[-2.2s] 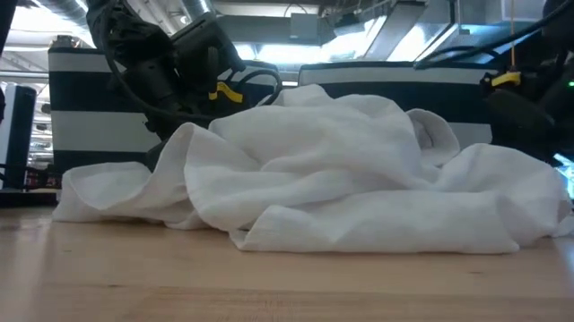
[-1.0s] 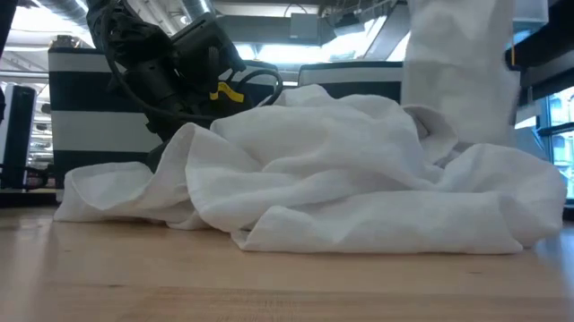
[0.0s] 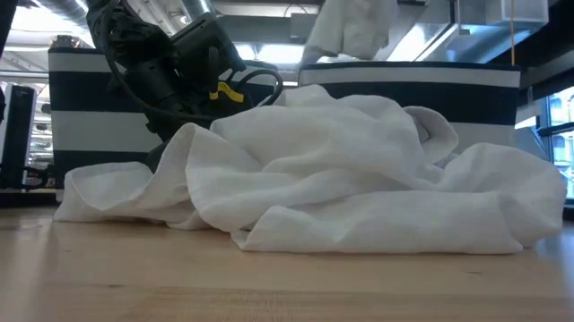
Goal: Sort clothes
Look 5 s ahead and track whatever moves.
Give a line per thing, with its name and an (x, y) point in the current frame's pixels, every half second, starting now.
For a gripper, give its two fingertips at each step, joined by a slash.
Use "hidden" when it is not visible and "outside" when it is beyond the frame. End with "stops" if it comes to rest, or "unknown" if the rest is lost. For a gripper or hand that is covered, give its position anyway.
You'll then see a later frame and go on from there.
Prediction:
large white cloth: (325, 177) (326, 177) (328, 177) (321, 175) (309, 172) (307, 173) (310, 175) (327, 179) (334, 188) (335, 192) (339, 181)
left gripper: (215, 197)/(226, 192) (217, 197)/(227, 192) (218, 197)/(229, 192) (215, 182)/(231, 176) (209, 157)/(234, 150) (196, 157)/(232, 146) (192, 165)/(235, 149) (234, 175)/(269, 154) (262, 182)/(291, 160) (261, 163)/(281, 149) (225, 144)/(237, 137)
right gripper: outside outside (380, 43)/(396, 43) (392, 37)/(405, 37) (412, 26)/(422, 27) (404, 86)/(421, 89) (387, 146)/(414, 155) (357, 138)/(400, 159) (335, 150)/(423, 178) (323, 162)/(432, 196) (336, 136)/(422, 166)

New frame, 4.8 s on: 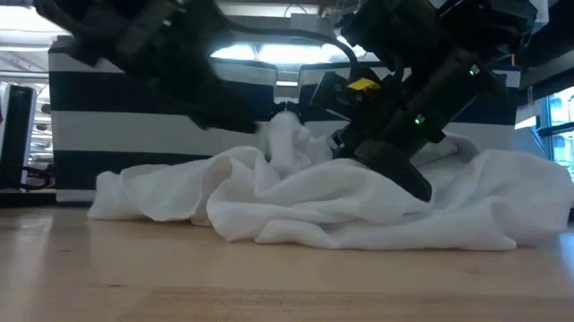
large white cloth: (339, 191) (339, 167) (333, 136) (321, 93) (338, 62) (372, 72) (381, 98) stops
left gripper: (251, 132)/(257, 126) (187, 160)/(205, 154) (143, 180)/(171, 174) (142, 182)/(172, 177) (142, 182)/(172, 177) (143, 182)/(173, 177) (152, 181)/(179, 174) stops
right gripper: (321, 163)/(429, 200) (357, 95)/(411, 113) (381, 49)/(399, 55) outside outside outside (377, 85)/(390, 88) outside outside (454, 68)/(468, 74) (454, 157)/(542, 158)

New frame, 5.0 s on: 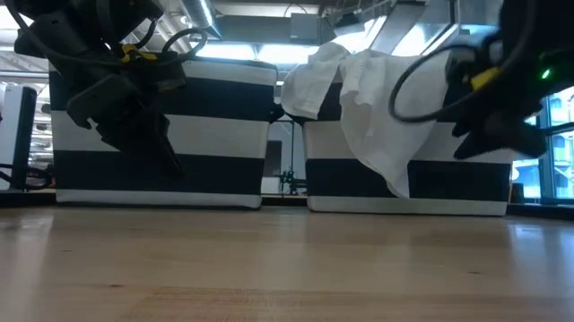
large white cloth: (381, 101) (370, 80) (362, 63) (369, 91) (372, 103) (372, 103) (373, 101) (374, 98) hidden hidden hidden
right gripper: (454, 157)/(542, 158) (380, 98)/(444, 99) (324, 44)/(361, 47) (361, 83)/(395, 85) (350, 54)/(373, 56) (311, 51)/(324, 52) (313, 60)/(323, 60) (341, 47)/(349, 47) (357, 71)/(368, 72) (369, 101)/(386, 105) (375, 74)/(393, 79)

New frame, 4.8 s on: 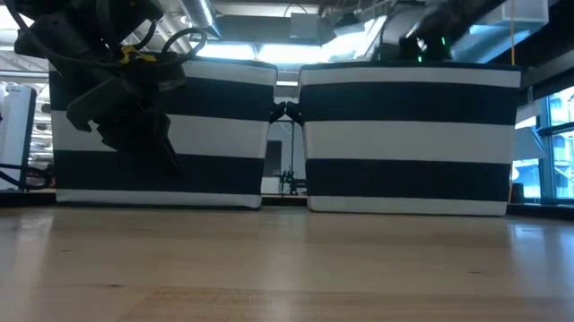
left gripper: (156, 181)/(181, 175) (170, 170)/(190, 162) (172, 99)/(189, 88) (153, 91)/(175, 67) (133, 99)/(160, 64) (127, 111)/(152, 80) (121, 123)/(145, 97) (115, 141)/(138, 131) (116, 138)/(137, 129) (114, 119)/(141, 94) (117, 100)/(145, 67)
right gripper: (377, 103)/(399, 107) (371, 30)/(384, 38) (388, 14)/(427, 30) (428, 40)/(458, 69) (467, 69)/(482, 109) (475, 64)/(487, 106) (484, 59)/(493, 103) (482, 47)/(493, 102) stops

